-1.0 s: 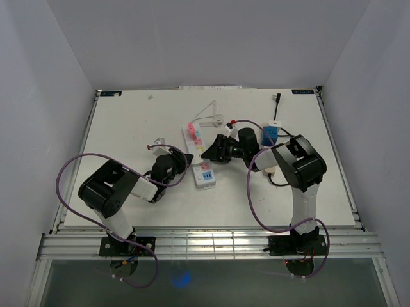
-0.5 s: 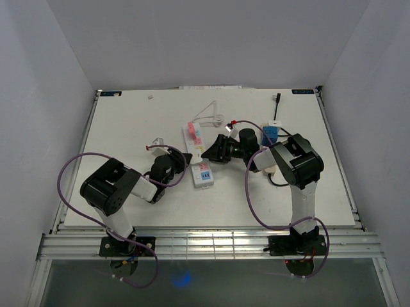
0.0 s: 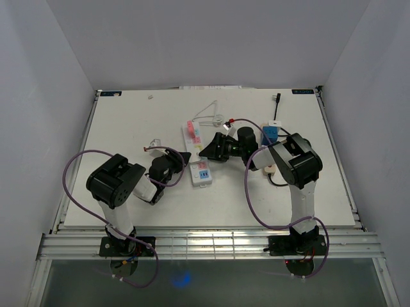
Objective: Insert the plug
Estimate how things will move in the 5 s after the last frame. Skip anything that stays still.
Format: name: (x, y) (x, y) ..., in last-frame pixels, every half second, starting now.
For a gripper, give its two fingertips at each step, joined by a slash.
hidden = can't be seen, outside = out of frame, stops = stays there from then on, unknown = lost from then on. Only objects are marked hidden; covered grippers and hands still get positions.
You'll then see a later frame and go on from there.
white power strip: (197, 153) (195, 153) (194, 151) (191, 149) (189, 148) (189, 147) (195, 149) (201, 152) stops
white square plug: (195, 157) (193, 155) (192, 154) (190, 152) (188, 150) (188, 149) (194, 151) (201, 154) stops
robot's left gripper: (187, 156)/(190, 154) (186, 156)/(190, 153) (185, 153)/(189, 151) (183, 152)/(186, 150) (180, 150)/(183, 148) (180, 149)/(183, 148) (188, 153)/(192, 150) (187, 158)/(200, 153) (183, 163)/(197, 157) (165, 144)/(182, 137) (149, 160)/(162, 158)
robot's right gripper: (199, 154)/(206, 157) (199, 154)/(205, 156) (197, 152)/(203, 154) (193, 150)/(200, 151) (189, 147)/(196, 148) (189, 147)/(196, 147) (197, 156)/(207, 157) (198, 151)/(206, 150) (205, 146)/(215, 143) (239, 137)/(255, 136) (259, 146)/(278, 147)

